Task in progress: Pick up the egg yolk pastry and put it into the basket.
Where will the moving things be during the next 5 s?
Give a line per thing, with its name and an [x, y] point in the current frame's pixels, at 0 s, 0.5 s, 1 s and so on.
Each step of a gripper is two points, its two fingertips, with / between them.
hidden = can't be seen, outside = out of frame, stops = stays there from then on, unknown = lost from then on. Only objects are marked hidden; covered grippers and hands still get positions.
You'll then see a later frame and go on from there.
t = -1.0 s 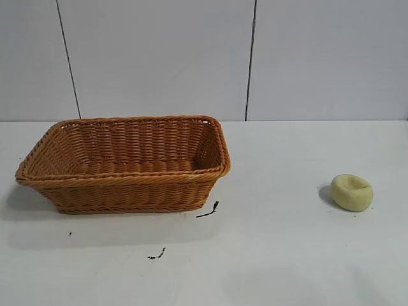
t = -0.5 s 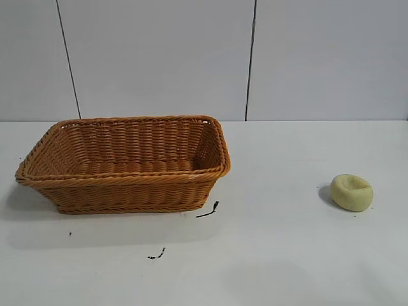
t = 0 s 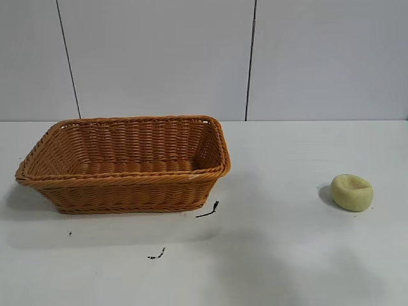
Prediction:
pale yellow egg yolk pastry: [351, 193] [351, 193] [351, 193] [351, 193] [351, 193] [351, 193] [352, 184] [364, 86] [341, 46] [201, 59] [149, 135]
black robot gripper: outside [396, 121]/[407, 116] [336, 154]/[397, 149] [326, 173]/[385, 167] [318, 191]/[373, 184] [328, 200]/[369, 191] [340, 191]/[366, 180] [353, 94]/[382, 79] [329, 53]/[359, 36] [192, 66]/[218, 50] [139, 140]/[162, 127]

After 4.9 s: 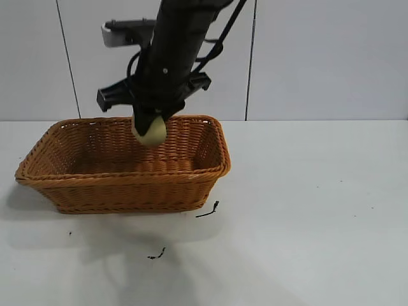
pale yellow egg yolk pastry: [149, 129] [149, 168] stops
black robot gripper: [142, 136]/[161, 123] [130, 160]/[170, 147] [188, 109]/[232, 100] [263, 70]/[311, 65] [317, 62]/[365, 58] [355, 54]/[403, 50] [407, 59]/[407, 55] outside outside outside outside

